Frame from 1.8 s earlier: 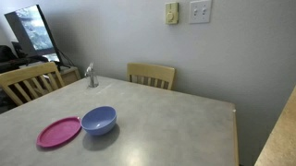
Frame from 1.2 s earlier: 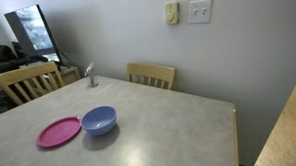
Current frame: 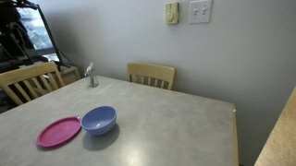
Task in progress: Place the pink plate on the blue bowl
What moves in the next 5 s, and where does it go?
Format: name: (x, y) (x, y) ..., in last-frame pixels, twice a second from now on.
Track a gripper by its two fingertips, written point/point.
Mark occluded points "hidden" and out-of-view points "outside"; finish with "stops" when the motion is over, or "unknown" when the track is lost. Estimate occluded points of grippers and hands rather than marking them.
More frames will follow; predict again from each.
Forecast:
gripper: (32, 63)/(32, 49) (43, 84)/(52, 70) (56, 90)/(65, 76) (56, 94)/(66, 81) (67, 104)/(76, 92) (73, 110)/(80, 99) (74, 113)/(82, 102) (74, 114)/(82, 103) (74, 118)/(82, 106) (73, 122)/(82, 110) (72, 122)/(79, 114)

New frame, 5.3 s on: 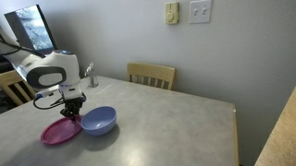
pink plate: (62, 130) (62, 130) (64, 128) (67, 122) (70, 115) (75, 109) (81, 107) (87, 108) (93, 110) (99, 113) (97, 115)
gripper: (74, 120)/(77, 116) (74, 118)/(76, 117) (73, 117)/(75, 116) (74, 110)/(75, 109) (76, 104)/(77, 103) (82, 98)/(82, 97) (87, 95)/(88, 94) (92, 96)/(93, 95) (97, 98)/(98, 97) (103, 100)/(103, 99) (98, 102)/(99, 101)

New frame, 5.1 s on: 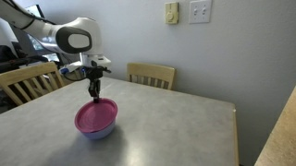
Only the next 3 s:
pink plate: (96, 115) (93, 119) (92, 120) stops
blue bowl: (97, 125) (94, 128) stops
gripper: (97, 103)/(98, 102) (95, 107)/(95, 106) (94, 110)/(95, 109) (95, 110)/(95, 108) (94, 111)/(97, 105) (87, 106)/(92, 98) (84, 104)/(89, 96)

